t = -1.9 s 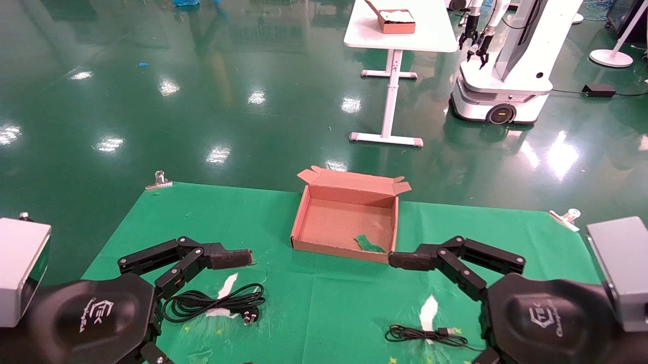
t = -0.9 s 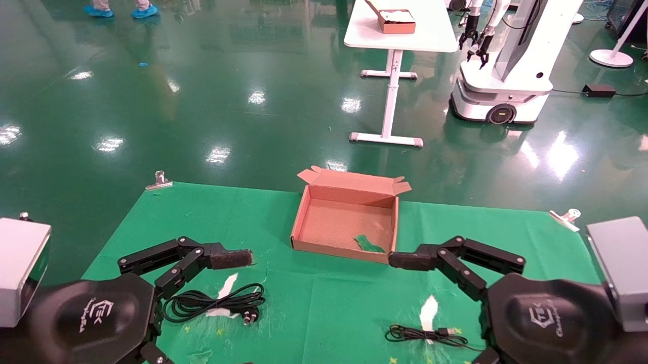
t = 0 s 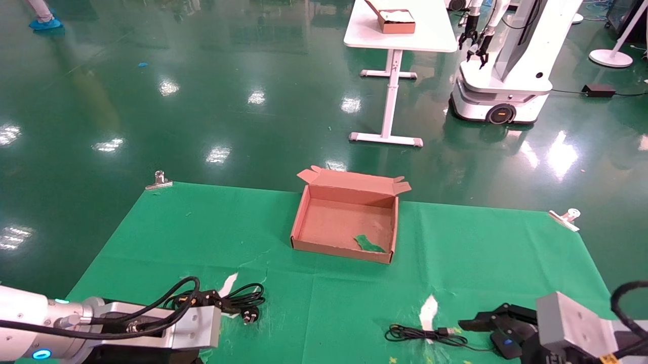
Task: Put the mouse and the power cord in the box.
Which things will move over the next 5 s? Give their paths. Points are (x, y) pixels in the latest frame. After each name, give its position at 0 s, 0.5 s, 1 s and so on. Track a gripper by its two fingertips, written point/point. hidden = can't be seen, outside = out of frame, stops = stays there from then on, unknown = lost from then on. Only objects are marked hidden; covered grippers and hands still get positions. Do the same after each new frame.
robot's left gripper: outside/(235, 321) (220, 336)/(221, 293) (218, 313)/(218, 275) (215, 314)/(215, 275) (215, 314)/(215, 275) (215, 314)/(215, 275) (215, 314)/(215, 276) (216, 312)/(216, 277) (217, 306)/(217, 284) (218, 298)/(218, 291) (218, 297)/(218, 292)
robot's right gripper: outside/(464, 327) outside/(448, 326) outside/(436, 327) outside/(459, 334) (438, 336)/(442, 297) (419, 325)/(423, 287) (417, 351)/(419, 311) (417, 349)/(419, 310) (416, 346)/(418, 313) (414, 338)/(415, 321) (414, 332)/(414, 327)

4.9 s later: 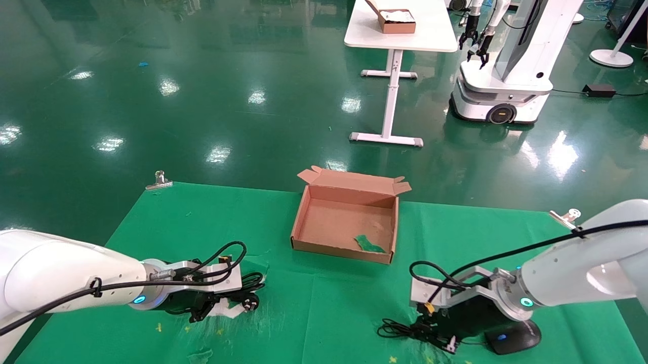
black bundled power cord: (217, 295) (212, 286) (280, 223) (330, 213) (357, 209) (351, 224) (347, 236) stops
black wired mouse: (512, 337) (511, 333) (485, 294) (495, 311) (502, 309) (477, 279) (443, 254) (405, 237) (367, 219) (361, 217) (356, 214)
robot's left gripper: (218, 297)/(218, 292) (218, 284)/(218, 279) (281, 229)/(280, 224) (343, 203)/(342, 198) (352, 201)/(352, 196) (310, 192)/(307, 180) (196, 170)/(181, 149) (190, 175)/(169, 146) stops
robot's right gripper: (414, 333)/(414, 326) (415, 300)/(415, 296) (437, 236)/(437, 232) (475, 242)/(475, 238) (500, 234)/(500, 230) (479, 194)/(479, 190) (395, 166)/(395, 163) (342, 152)/(341, 149) (350, 202)/(350, 199) (352, 205)/(351, 199) (345, 227)/(345, 207)

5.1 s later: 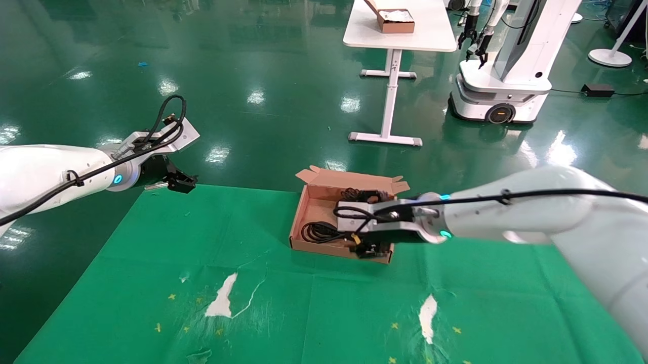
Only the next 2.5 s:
robot's left gripper: (191, 176)/(169, 145) (196, 184)/(174, 154) (234, 230)/(212, 204) (267, 258)/(246, 230) (278, 277)/(261, 238) (253, 342)/(248, 262)
robot's right gripper: (342, 235)/(343, 211) (330, 263)/(340, 226) (336, 275)/(352, 229) (367, 305)/(380, 240) (395, 348)/(400, 261) (396, 349)/(400, 261)

